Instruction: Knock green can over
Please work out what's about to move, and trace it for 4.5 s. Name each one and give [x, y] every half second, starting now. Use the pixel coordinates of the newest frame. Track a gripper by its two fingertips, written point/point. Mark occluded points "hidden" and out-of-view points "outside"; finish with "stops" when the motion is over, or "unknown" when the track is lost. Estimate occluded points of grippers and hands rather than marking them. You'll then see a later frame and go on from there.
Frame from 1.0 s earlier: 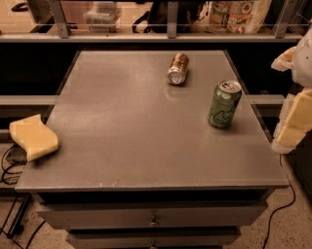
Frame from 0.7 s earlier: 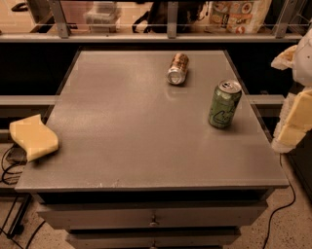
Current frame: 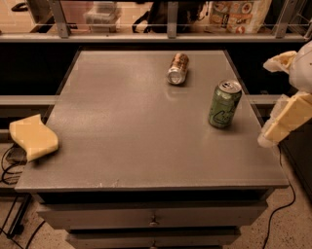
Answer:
green can: [225, 104] [225, 104] [225, 104] [222, 104] [219, 109] [203, 105] [187, 101] [179, 101] [185, 107] [197, 106]
robot gripper: [261, 143]/[264, 66] [242, 139]/[243, 68] [225, 138]/[224, 74] [216, 130]/[217, 77] [210, 112]/[210, 89] [193, 111]/[190, 87] [176, 111]/[171, 85] [167, 113]/[161, 86] [174, 121]/[169, 95] [184, 121]/[177, 93]

